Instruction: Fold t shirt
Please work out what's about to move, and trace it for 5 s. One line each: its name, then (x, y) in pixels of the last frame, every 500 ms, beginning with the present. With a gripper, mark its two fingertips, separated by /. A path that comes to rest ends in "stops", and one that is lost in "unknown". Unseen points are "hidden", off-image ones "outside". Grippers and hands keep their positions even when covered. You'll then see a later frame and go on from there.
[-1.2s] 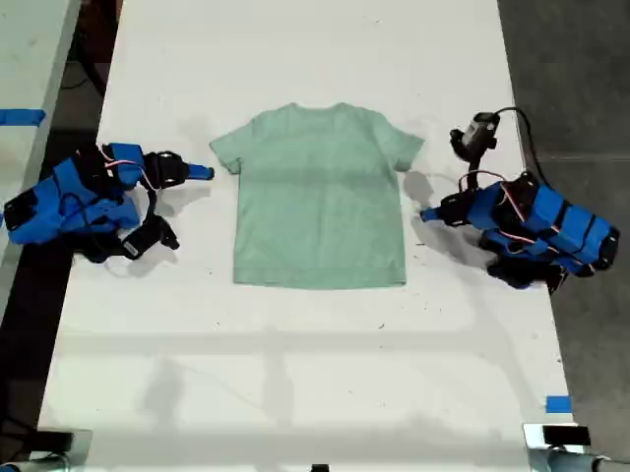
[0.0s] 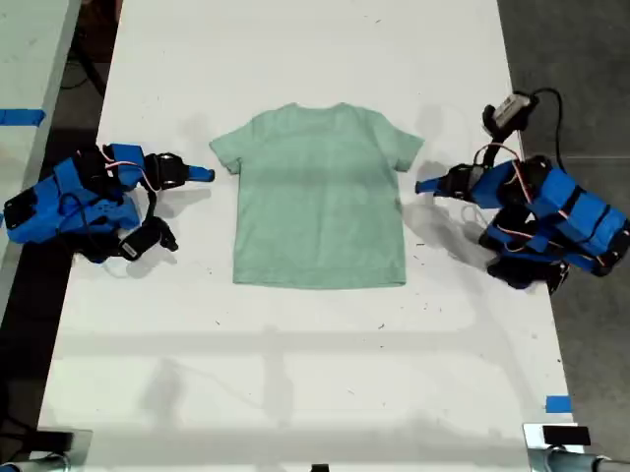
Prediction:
robot's right gripper: (433, 195)/(423, 190) (453, 136)/(428, 128) (439, 153)/(436, 153) (436, 140)/(417, 136) (426, 143)/(423, 142) (398, 117)/(396, 117) (336, 152)/(335, 153) (344, 140)/(319, 142) (408, 159)/(408, 159) (421, 211)/(420, 211) (432, 217)/(431, 217)

